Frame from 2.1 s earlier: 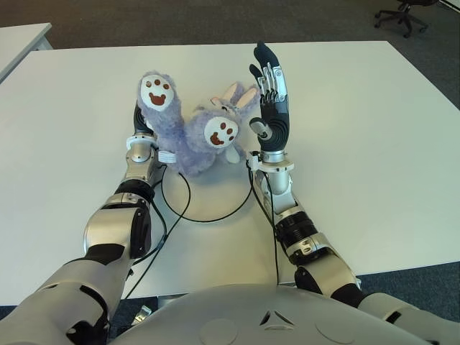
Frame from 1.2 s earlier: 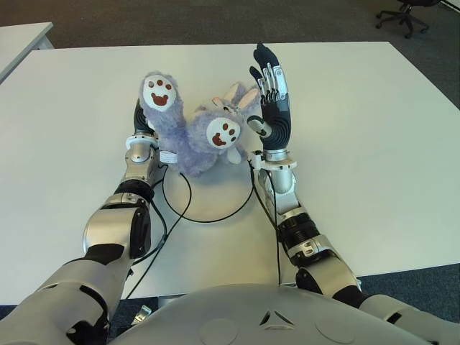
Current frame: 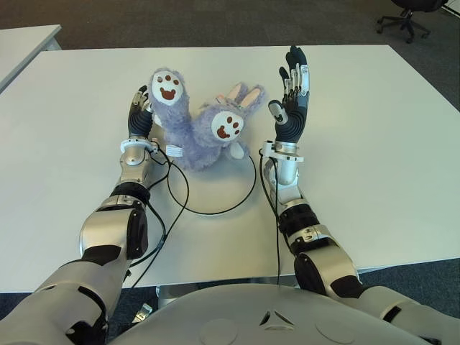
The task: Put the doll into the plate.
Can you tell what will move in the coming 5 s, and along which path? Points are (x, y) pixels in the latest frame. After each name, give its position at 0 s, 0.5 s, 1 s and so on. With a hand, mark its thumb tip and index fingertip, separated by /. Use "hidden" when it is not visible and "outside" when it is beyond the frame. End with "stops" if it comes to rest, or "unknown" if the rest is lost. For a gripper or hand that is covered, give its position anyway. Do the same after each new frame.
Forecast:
right robot hand: (272, 103)/(294, 47) (276, 99)/(301, 47) (279, 95)/(306, 47) (279, 93)/(305, 46) (282, 91)/(307, 47) (288, 87)/(310, 50) (292, 84)/(314, 55) (295, 83)/(316, 62) (298, 82)/(319, 68) (297, 82)/(318, 73) (282, 92)/(305, 79)

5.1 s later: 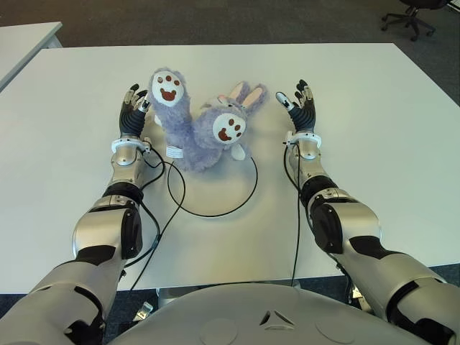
left robot hand: (149, 97)/(137, 85) (148, 96)/(136, 85) (150, 97)/(140, 85) (153, 99)/(144, 85) stops
right robot hand: (278, 94)/(302, 80) (272, 98)/(295, 83) (270, 99)/(292, 84) (270, 99)/(291, 84) (271, 99)/(293, 83) (271, 100)/(293, 83) (270, 101)/(293, 83) (270, 101)/(293, 83) (271, 100)/(293, 84) (273, 99)/(290, 86) (275, 99)/(291, 86)

